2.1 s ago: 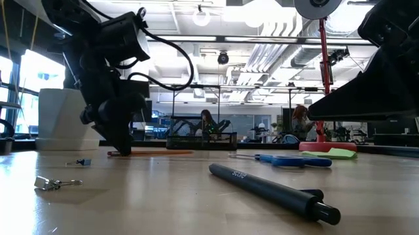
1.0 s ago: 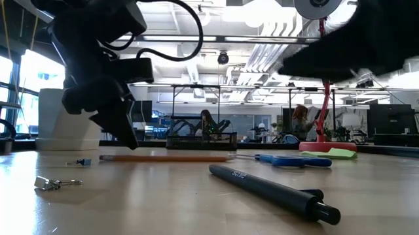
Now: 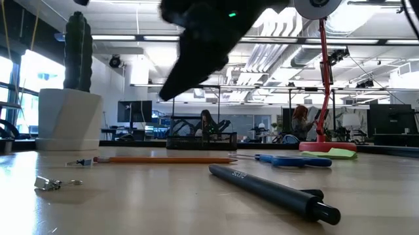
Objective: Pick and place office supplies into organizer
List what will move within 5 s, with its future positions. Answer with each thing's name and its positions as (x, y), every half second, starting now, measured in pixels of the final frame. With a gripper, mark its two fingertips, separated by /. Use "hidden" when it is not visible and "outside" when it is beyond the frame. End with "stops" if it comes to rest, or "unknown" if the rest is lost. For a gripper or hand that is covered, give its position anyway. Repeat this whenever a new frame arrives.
orange pencil: (166, 160) (166, 160) (166, 160) (166, 156) (166, 153) (164, 155) (161, 161) (161, 161) (161, 161) (160, 161) (153, 159)
robot's right gripper: (163, 99)/(164, 100) (146, 132)/(147, 130) (149, 137)/(149, 137) (162, 161)/(162, 159) (166, 162)/(166, 162) (160, 131)/(160, 131) (168, 119)/(168, 119) (168, 160)/(169, 157) (155, 130)/(157, 130) (168, 160)/(168, 158) (165, 150)/(165, 149)

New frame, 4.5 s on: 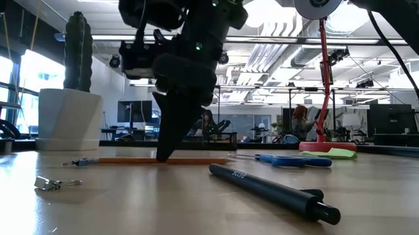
orange pencil: (160, 161) (153, 159) (146, 158) (149, 157) (165, 157) (182, 157) (188, 131) (189, 109) (197, 70) (197, 66) (194, 72)
robot's right gripper: (168, 160)/(168, 158) (165, 150)/(165, 149) (146, 145)/(146, 144) (155, 161)/(155, 159) (195, 172)/(193, 171) (199, 172)/(199, 172) (192, 127)/(192, 127) (181, 101)/(181, 101) (195, 61)/(196, 61) (191, 51)/(191, 51) (193, 70)/(193, 71)

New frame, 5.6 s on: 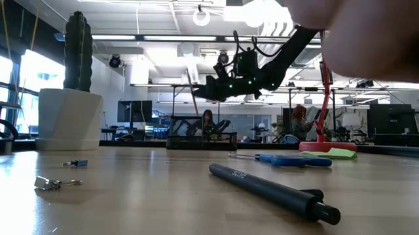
orange pencil: (192, 93) (189, 104) (186, 116) (183, 127) (183, 127) (183, 127) (183, 127) (183, 127) (183, 127) (183, 127) hidden
robot's left gripper: outside outside outside outside outside outside outside outside outside (247, 66)/(212, 69) (255, 121)/(215, 132)
robot's right gripper: (191, 92)/(191, 93) (191, 100)/(192, 101) (196, 85)/(197, 86) (231, 117)/(232, 118) (275, 118)/(278, 119) (301, 118)/(305, 120) (314, 90)/(316, 92) (322, 84)/(323, 87) (341, 66)/(337, 73) (353, 67)/(346, 77) (365, 78)/(354, 86)

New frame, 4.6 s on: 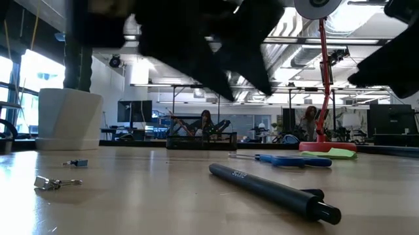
black pen: (276, 193) (276, 193) (278, 191) (283, 181) (323, 158) (342, 170) (362, 181) (369, 185) stops
robot's left gripper: (264, 77)/(229, 84) (262, 125)/(227, 136) (243, 163)/(228, 167) (237, 166)/(233, 166) (293, 136)/(293, 136) (267, 88)/(267, 88) (198, 63)/(198, 63) (116, 76)/(116, 76) (94, 129)/(76, 128) (94, 152)/(72, 155) (91, 158)/(80, 160)
robot's right gripper: (357, 71)/(350, 80) (366, 78)/(354, 86) (372, 79)/(358, 86) (372, 79)/(357, 85) (374, 77)/(360, 85) (401, 72)/(384, 82) (399, 101)/(386, 108) (394, 114)/(382, 119) (376, 104)/(365, 110) stops

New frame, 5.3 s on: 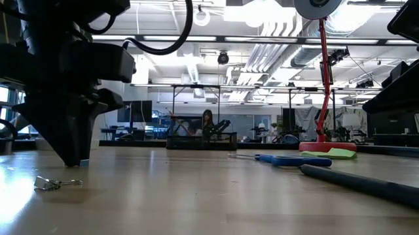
blue binder clip: (79, 163) (137, 135) (195, 108) (196, 116) hidden hidden hidden hidden hidden hidden hidden
robot's left gripper: (89, 158)/(83, 159) (151, 122)/(147, 124) (199, 94)/(201, 95) (194, 109)/(196, 109) (191, 116)/(195, 117) (192, 101)/(193, 98) (134, 83)/(130, 74) (93, 138)/(85, 125) (81, 173)/(81, 172) (36, 175)/(18, 176) (69, 178)/(62, 185)
robot's right gripper: (375, 103)/(364, 109) (375, 102)/(364, 109) (374, 102)/(363, 108) (372, 102)/(362, 107) (373, 102)/(362, 107) (375, 106)/(365, 112) (372, 109)/(362, 116) (339, 117)/(330, 118) (327, 114)/(321, 114) (331, 116)/(324, 118) (334, 119)/(328, 121)

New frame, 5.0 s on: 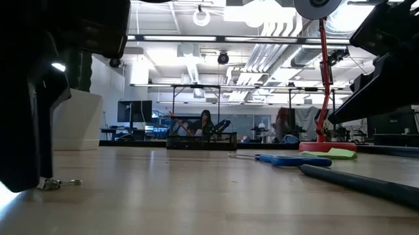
silver binder clip: (56, 183) (82, 175) (100, 169) (103, 169) (103, 169) (98, 169) (93, 168) (93, 168) (95, 167) (104, 160) (112, 153)
robot's left gripper: (69, 178)/(62, 185) (92, 160)/(87, 172) (113, 147)/(102, 164) (115, 153)/(97, 171) (106, 165)/(85, 180) (91, 172)/(84, 176) (99, 154)/(85, 160) (101, 149)/(81, 155) (103, 160)/(82, 168) (98, 165)/(87, 169) (96, 162)/(90, 163)
robot's right gripper: (334, 119)/(328, 121) (332, 119)/(327, 121) (332, 120)/(327, 121) (336, 122)/(331, 125) (337, 123)/(332, 125) (338, 123)/(332, 126) stops

